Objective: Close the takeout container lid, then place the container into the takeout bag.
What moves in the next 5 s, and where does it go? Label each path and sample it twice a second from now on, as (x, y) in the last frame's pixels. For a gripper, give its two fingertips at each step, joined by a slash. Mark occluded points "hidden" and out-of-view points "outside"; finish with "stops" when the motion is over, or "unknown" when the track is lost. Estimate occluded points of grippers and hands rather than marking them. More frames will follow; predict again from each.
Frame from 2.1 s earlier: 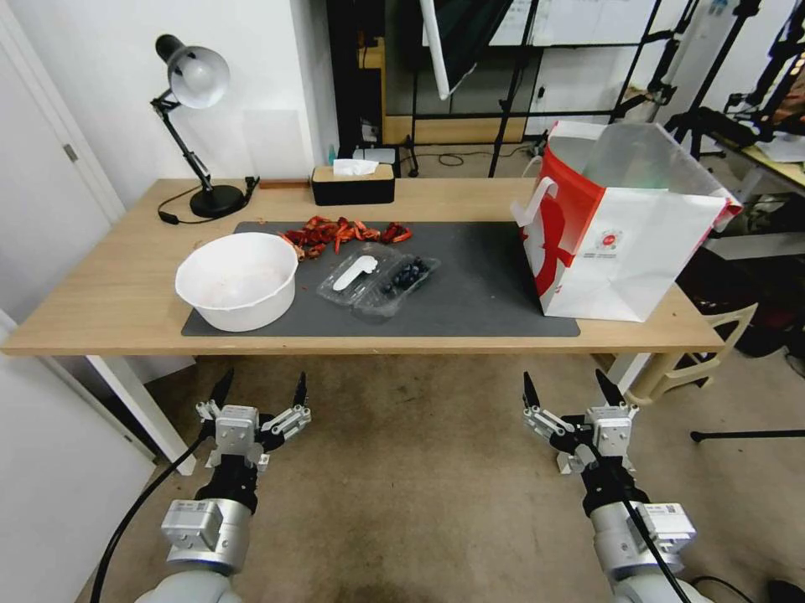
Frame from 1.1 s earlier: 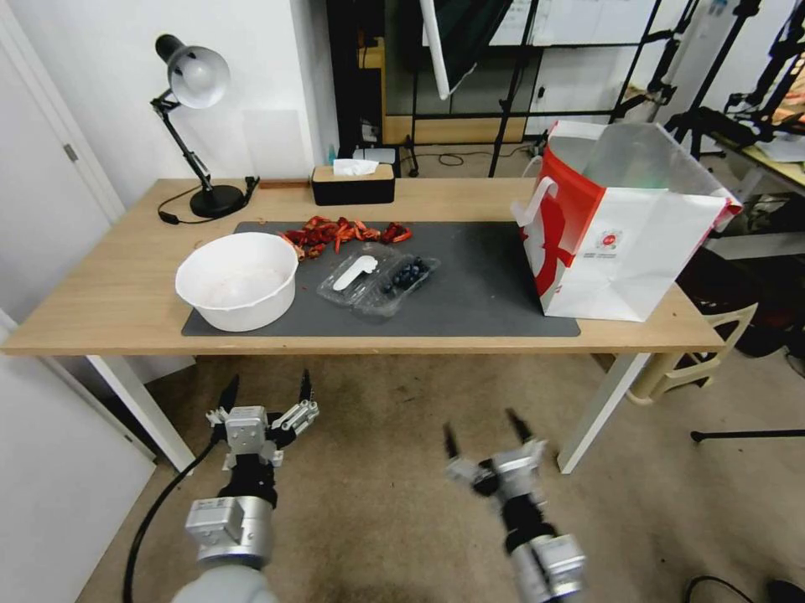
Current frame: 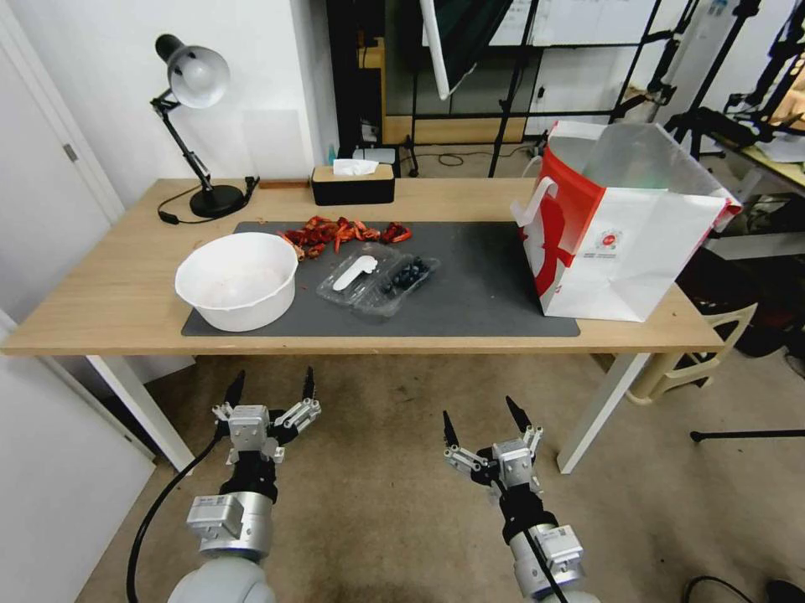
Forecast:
robot's left gripper: (247, 372)/(311, 368) (251, 374)/(314, 373) (258, 367)/(318, 374) (297, 365)/(348, 365) (331, 334)/(362, 314) (333, 320)/(360, 296) (340, 303)/(365, 276) (345, 308)/(369, 279) (348, 310)/(372, 280) (354, 307)/(376, 276) (358, 302)/(378, 270)
robot's right gripper: (505, 399)/(445, 414) (506, 397)/(446, 410) (556, 373)/(494, 380) (550, 376)/(488, 384) (536, 376)/(476, 386) (540, 380)/(480, 389) (543, 382)/(483, 391) (544, 383)/(484, 392) (545, 385)/(484, 394) stops

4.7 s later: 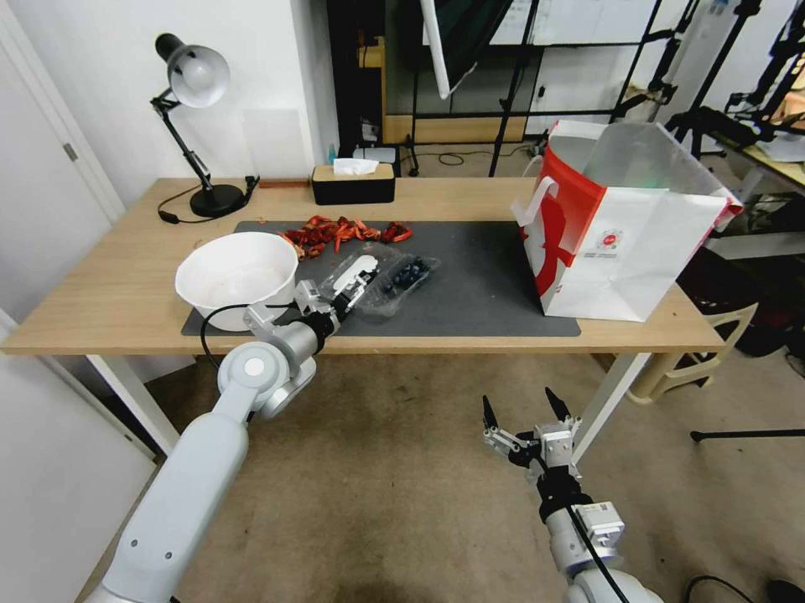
clear plastic takeout container: (379, 280) (381, 280) (386, 283) (395, 287) (399, 288) stops
robot's left gripper: (356, 305)/(377, 273) (361, 301)/(379, 268) (371, 295)/(389, 263) (395, 303)/(417, 274) (416, 323)/(441, 295) (394, 312)/(422, 287) (318, 313)/(371, 325) (272, 363)/(330, 380) (270, 370)/(328, 384) (270, 371)/(327, 384) (301, 355)/(349, 346)

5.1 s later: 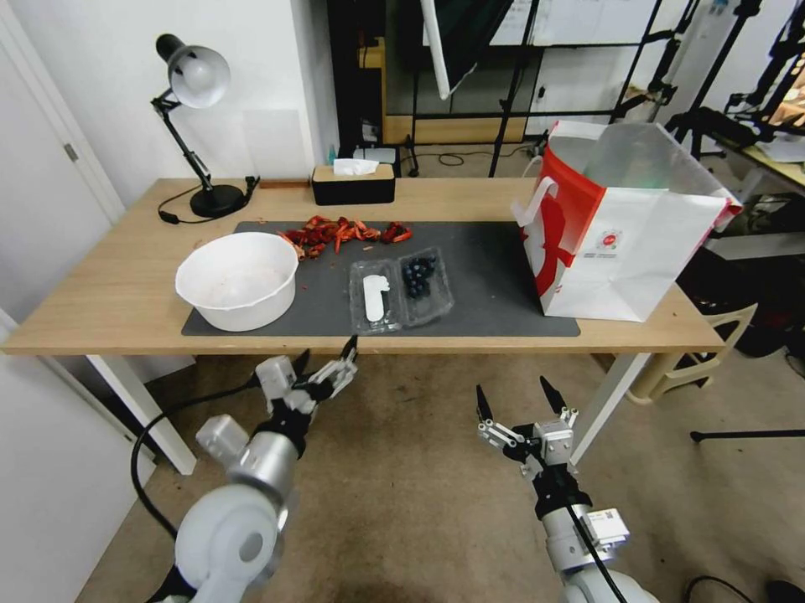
clear plastic takeout container: (401, 290) (401, 290) (401, 290) (401, 290) (401, 290) (401, 290) (400, 290) (398, 290) (400, 289) (406, 285) (416, 282)
robot's left gripper: (313, 351)/(357, 336) (381, 339)/(404, 302) (414, 334)/(439, 296) (422, 331)/(448, 294) (415, 331)/(441, 295) (407, 329)/(432, 293) (404, 331)/(428, 295) (398, 331)/(420, 294) (394, 322)/(420, 290) (385, 303)/(418, 279) (397, 283)/(432, 264)
robot's right gripper: (539, 379)/(478, 389) (542, 383)/(481, 392) (554, 384)/(492, 393) (558, 386)/(496, 394) (558, 386)/(496, 394) (557, 386)/(495, 394) (555, 386)/(494, 394) stops

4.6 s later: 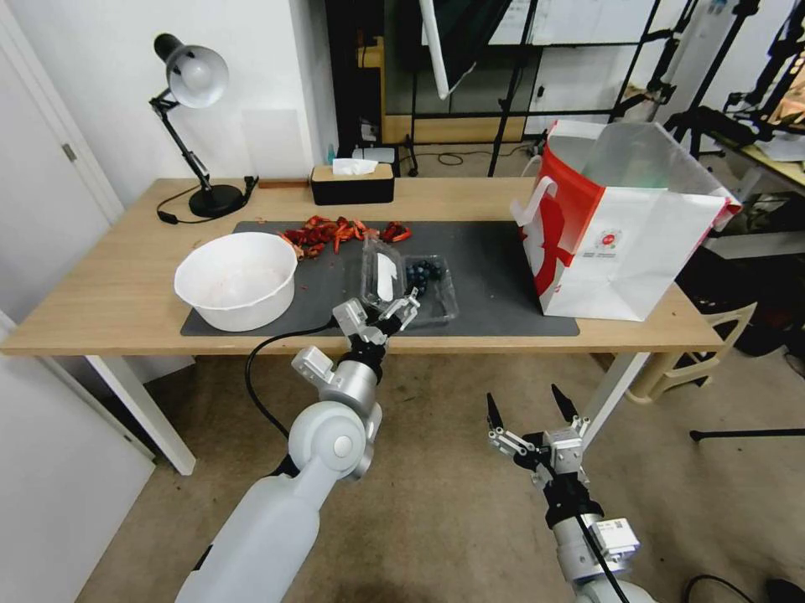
clear plastic takeout container: (407, 284) (418, 282) (428, 280) stops
robot's left gripper: (382, 299)/(418, 278) (401, 280)/(435, 260) (436, 274)/(468, 254) (450, 279)/(476, 254) (452, 288)/(465, 279) (453, 291)/(453, 291) (451, 294)/(451, 294) (449, 296)/(449, 296) stops
robot's right gripper: (550, 387)/(489, 396) (551, 386)/(488, 395) (552, 387)/(490, 396) (553, 388)/(492, 396) (553, 376)/(491, 383) (576, 340)/(517, 341) (576, 301)/(538, 282) (544, 283)/(517, 258) (496, 283)/(467, 257) (474, 278)/(442, 254) (457, 285)/(423, 263)

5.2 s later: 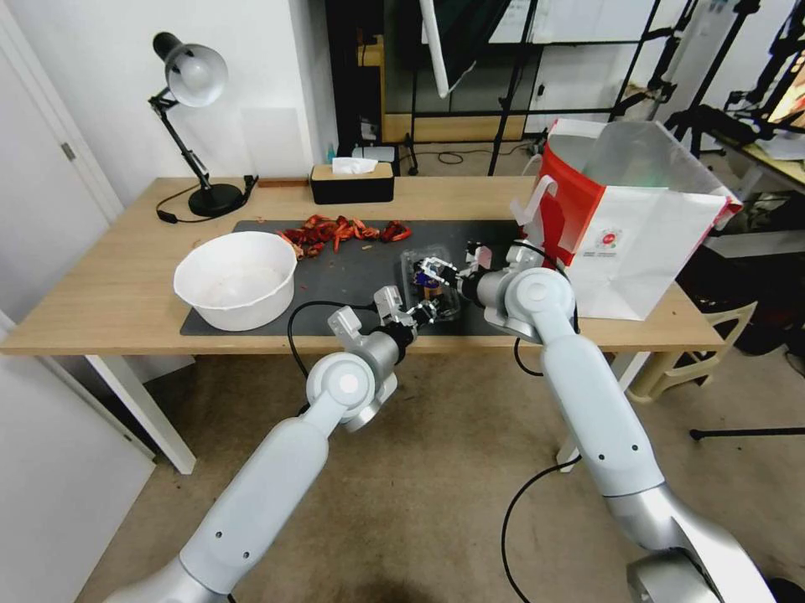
clear plastic takeout container: (430, 284) (428, 277) (425, 271) (423, 264) (432, 231) (508, 153) (625, 89) (673, 106) hidden hidden hidden
robot's left gripper: (443, 297)/(443, 296) (441, 296)/(441, 296) (431, 290)/(431, 290) (372, 302)/(379, 300) (297, 319)/(334, 323) (272, 350)/(326, 351) (267, 367)/(321, 365) (272, 362)/(324, 360) stops
robot's right gripper: (451, 286)/(418, 265) (438, 286)/(423, 276) (438, 281)/(438, 281) (432, 259)/(432, 258) (430, 227)/(430, 227) (480, 169)/(480, 169) (685, 44)/(685, 44) (680, 128)/(676, 126) (673, 162)/(644, 141) (667, 103)/(614, 83) (587, 197)/(530, 200)

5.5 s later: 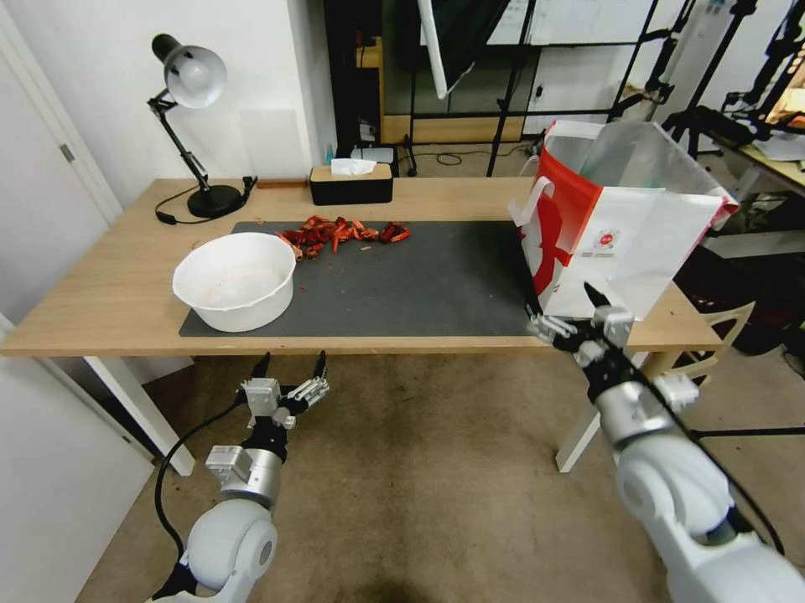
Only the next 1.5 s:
robot's right gripper: (585, 285)/(527, 290) (593, 341)/(534, 340) (578, 364)/(523, 361) (575, 363)/(520, 361)

